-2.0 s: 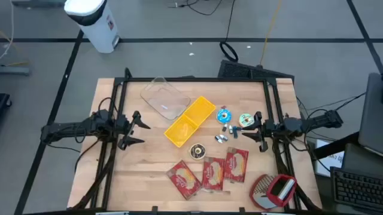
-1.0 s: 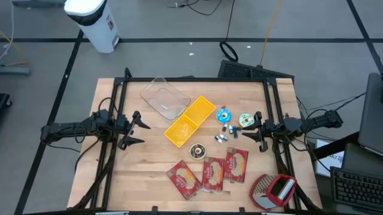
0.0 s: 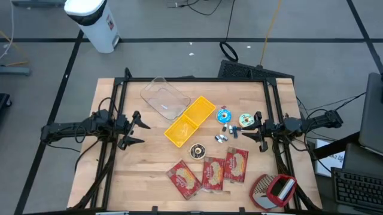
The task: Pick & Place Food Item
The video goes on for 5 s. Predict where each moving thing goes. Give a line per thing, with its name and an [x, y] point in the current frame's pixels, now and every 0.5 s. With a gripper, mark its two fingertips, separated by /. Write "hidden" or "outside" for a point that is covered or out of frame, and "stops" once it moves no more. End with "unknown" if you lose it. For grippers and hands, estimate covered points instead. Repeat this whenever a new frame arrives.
robot's right gripper: [241, 134]/[240, 131] [241, 134]/[240, 131] [241, 134]/[240, 131] [244, 122]/[244, 119] [248, 114]/[248, 112] [241, 119]/[242, 114] [232, 144]/[233, 136] [246, 151]/[249, 144] [242, 154]/[244, 149] [244, 155]/[244, 154] [238, 151]/[238, 151]

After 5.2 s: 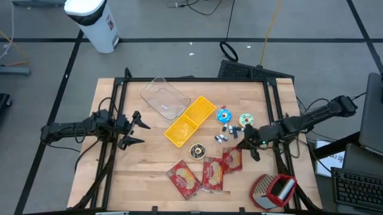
red snack packet: [232, 160] [225, 150] [230, 152] [223, 147] [216, 137] [213, 130] [214, 126] [214, 124] [213, 123] [212, 123] [208, 121]
robot's left gripper: [150, 129]/[145, 141] [150, 129]/[145, 141] [150, 129]/[144, 141] [151, 113]/[150, 123] [170, 116]/[171, 127] [199, 119]/[201, 132] [209, 122]/[211, 136] [208, 115]/[212, 130] [208, 113]/[212, 126] [209, 114]/[212, 121] [207, 113]/[207, 114]
robot's right gripper: [236, 147]/[236, 147] [237, 143]/[237, 143] [232, 141]/[232, 141] [225, 138]/[225, 138] [217, 126]/[217, 126] [217, 119]/[217, 119] stops

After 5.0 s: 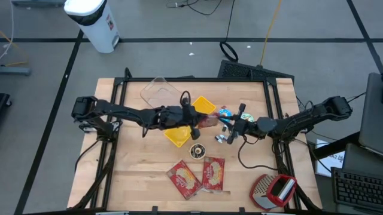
red snack packet: [208, 121] [187, 106] [166, 97] [171, 102] [174, 105] [171, 104] [169, 105] stops
robot's left gripper: [207, 113]/[207, 114] [178, 94]/[178, 94] [160, 93]/[160, 93] [169, 99]/[169, 99] [169, 100]/[169, 100] [164, 98]/[165, 99] [157, 92]/[165, 97] [165, 100]/[171, 106] [167, 108]/[173, 115] stops
robot's right gripper: [217, 117]/[218, 117] [216, 121]/[219, 113] [216, 120]/[220, 112] [216, 120]/[220, 112] [216, 120]/[220, 112] [216, 120]/[219, 112] [216, 120]/[219, 112] [215, 130]/[217, 121] [227, 155]/[228, 149] [226, 159]/[229, 154] [220, 164]/[222, 160]

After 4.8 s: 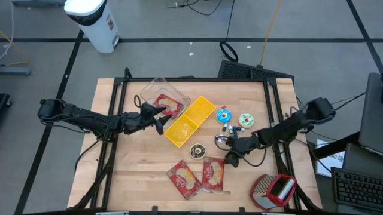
red snack packet: [213, 174] [212, 175] [212, 177] [209, 174] [205, 164] [203, 159] stops
robot's right gripper: [222, 163]/[224, 159] [219, 160]/[220, 157] [219, 160]/[219, 160] [216, 157]/[216, 157] [211, 146]/[211, 146] [208, 145]/[208, 145] [205, 144]/[205, 143] [209, 145]/[210, 138] [210, 149]/[212, 143] [208, 150]/[209, 144] [206, 153]/[206, 149]

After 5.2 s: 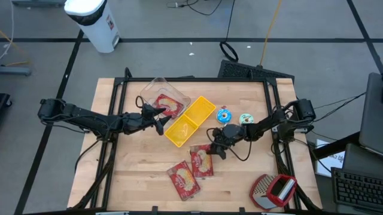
red snack packet: [202, 161] [202, 160] [204, 151] [204, 149] [204, 149] [203, 146] [196, 124] [173, 93] [170, 96] [172, 101] [171, 103]
robot's left gripper: [167, 109]/[172, 116] [168, 111]/[173, 117] [179, 125]/[182, 134] [199, 139]/[199, 150] [200, 141]/[200, 151] [201, 143]/[201, 143] [193, 119]/[193, 119] [163, 86]/[163, 86] [163, 93]/[163, 93] [165, 99]/[165, 99] [164, 101]/[165, 101]
robot's right gripper: [206, 153]/[206, 150] [205, 151]/[205, 151] [211, 147]/[211, 147] [211, 145]/[211, 145] [211, 146]/[211, 145] [211, 145]/[211, 145] [212, 149]/[211, 143] stops

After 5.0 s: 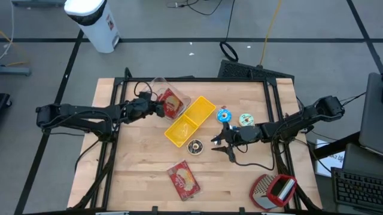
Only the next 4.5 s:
robot's left gripper: [164, 101]/[165, 101] [158, 99]/[163, 101] [155, 95]/[163, 99] [156, 94]/[163, 99] [170, 136]/[170, 144] [164, 162]/[166, 169] [167, 166]/[170, 172] [168, 171]/[170, 177] [170, 173]/[170, 175] [172, 174]/[172, 174]

